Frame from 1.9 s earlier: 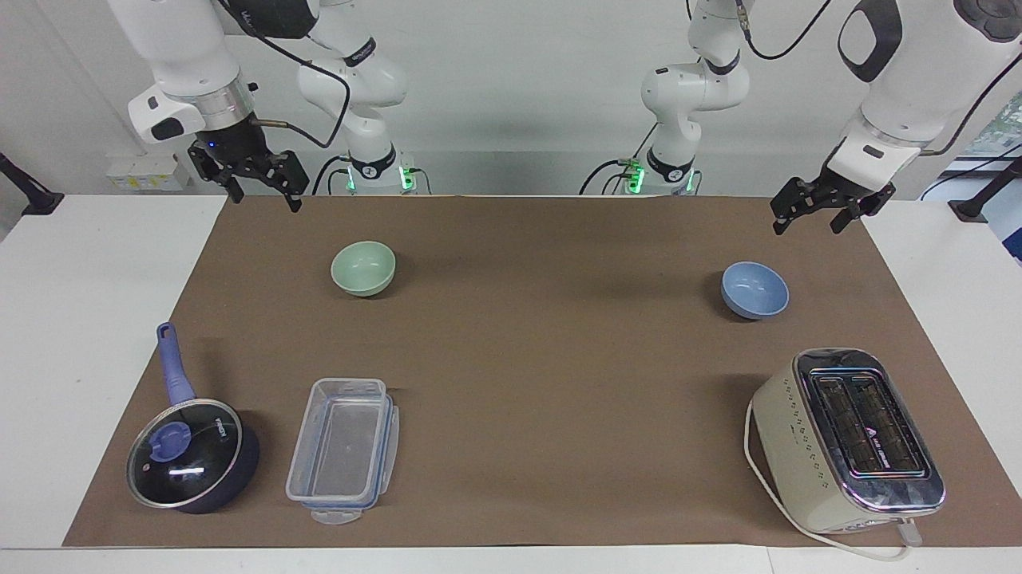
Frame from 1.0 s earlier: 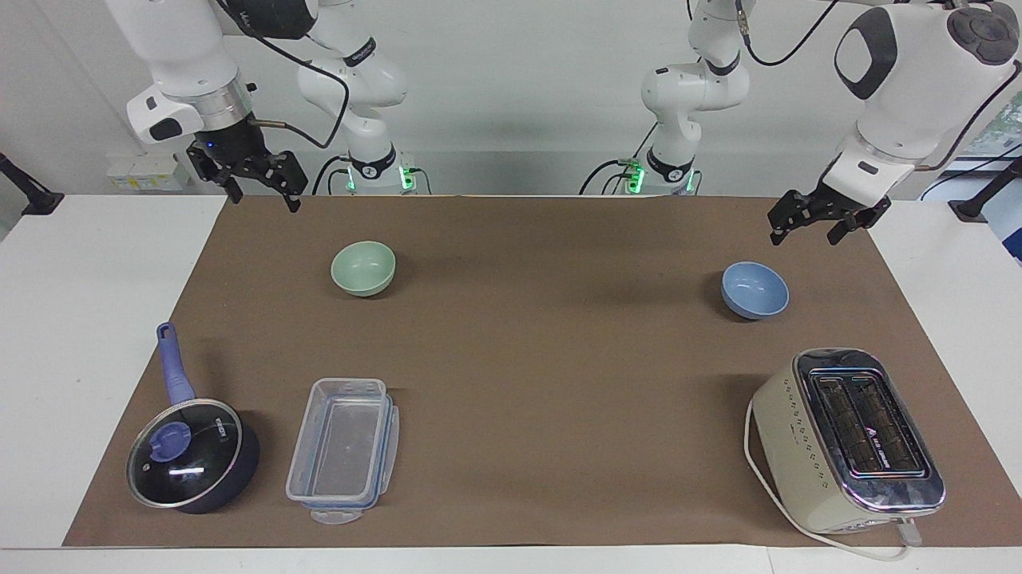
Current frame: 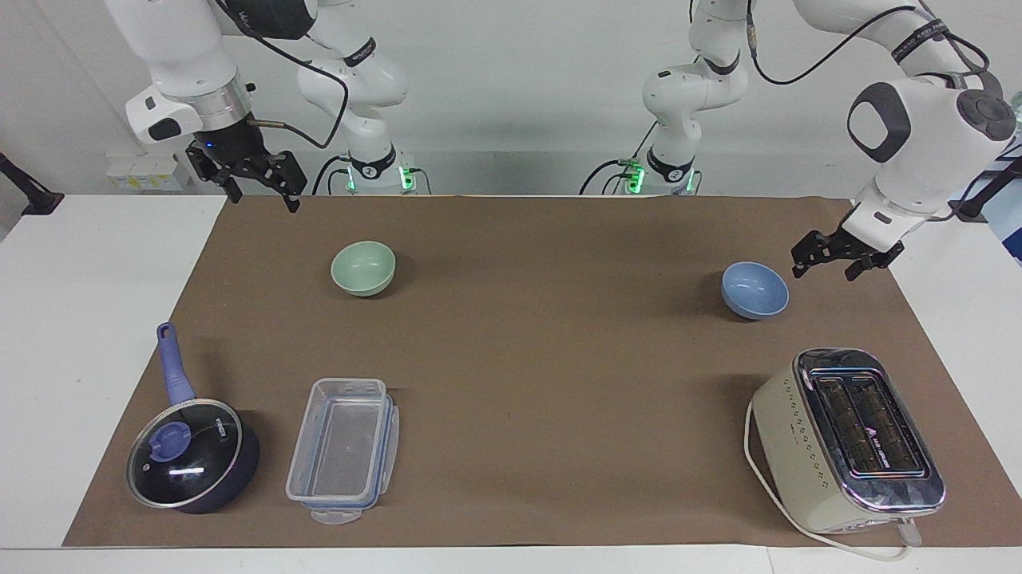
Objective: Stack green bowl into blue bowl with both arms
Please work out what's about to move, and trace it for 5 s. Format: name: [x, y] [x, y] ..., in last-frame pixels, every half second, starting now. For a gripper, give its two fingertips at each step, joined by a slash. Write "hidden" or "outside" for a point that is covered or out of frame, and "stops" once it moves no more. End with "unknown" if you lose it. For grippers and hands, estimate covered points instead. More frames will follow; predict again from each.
blue bowl: [755, 290] [755, 290] [755, 290] [754, 290] [753, 289] [759, 283] [748, 277] [685, 275] [610, 271] [561, 266] [548, 265]
robot's left gripper: [800, 274]/[848, 276] [786, 285]/[831, 287] [767, 290]/[806, 292] [756, 293]/[780, 295] [771, 296]/[773, 296] [786, 288]/[788, 288] [773, 284]/[774, 285] [714, 282]/[716, 282] [638, 278]/[640, 278] [586, 274]/[588, 275] [566, 271]/[576, 273]

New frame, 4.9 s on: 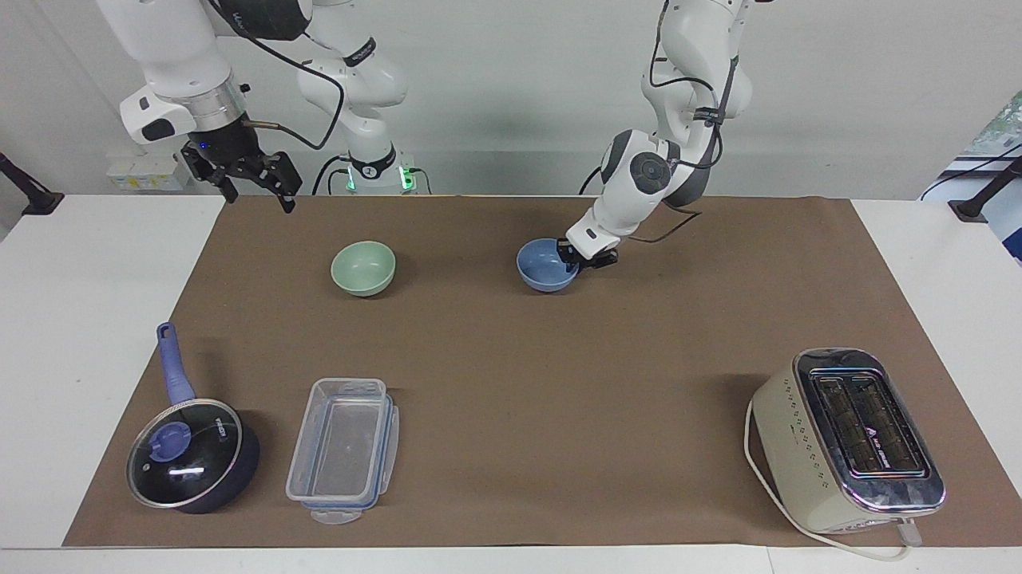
green bowl: [363, 268] [363, 268] [363, 268] [363, 268] [363, 268] [363, 268] [363, 268] [364, 268] [379, 269] [433, 250] [500, 232]
robot's left gripper: [568, 271]/[574, 272] [583, 280]/[619, 284] [650, 289]/[691, 291] [717, 284]/[765, 283] [769, 269]/[818, 269] [773, 258]/[822, 256] [779, 258]/[828, 255] [779, 258]/[828, 255] [773, 258]/[822, 255] [784, 228]/[841, 227] [788, 226]/[844, 224]
robot's right gripper: [235, 199]/[288, 208] [236, 200]/[290, 209] [253, 225]/[305, 232] [287, 245]/[332, 249] [304, 261]/[345, 262] [308, 268]/[347, 268] [315, 273]/[349, 274] [329, 276]/[345, 276] [349, 274]/[350, 274] [406, 255]/[408, 255] [468, 238]/[470, 238]

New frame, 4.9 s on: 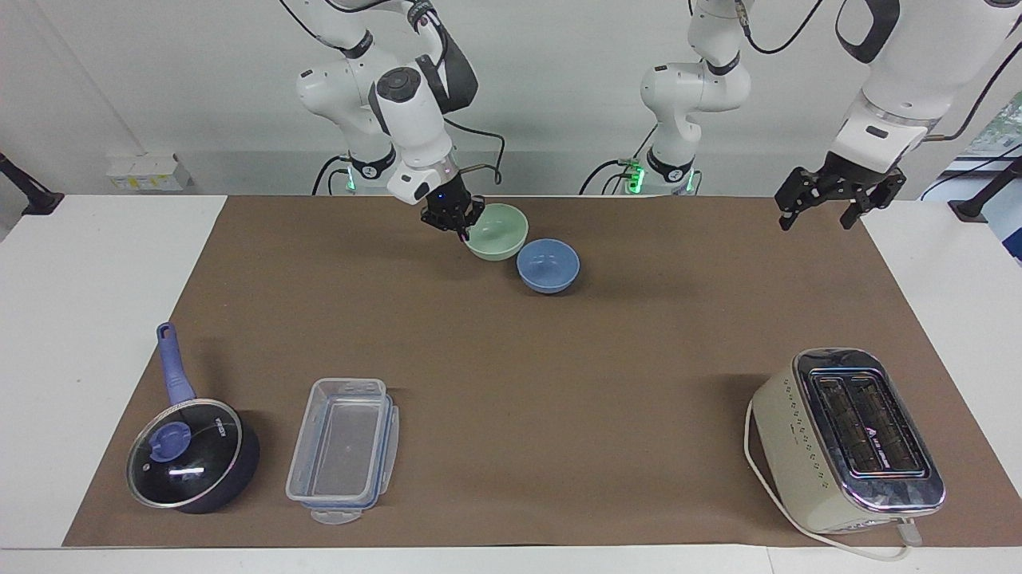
green bowl: [495, 231] [533, 237] [541, 242] [546, 246] [548, 251] [548, 256] stops
robot's right gripper: [464, 239]/[466, 239] [504, 244]/[506, 244] [511, 251]/[513, 251] [516, 253]/[518, 252] [517, 258]/[519, 257] [515, 258]/[522, 257] [518, 258]/[526, 256] [466, 246]/[508, 242] [341, 250]/[386, 254] [245, 205]/[295, 214] [218, 192]/[273, 204]

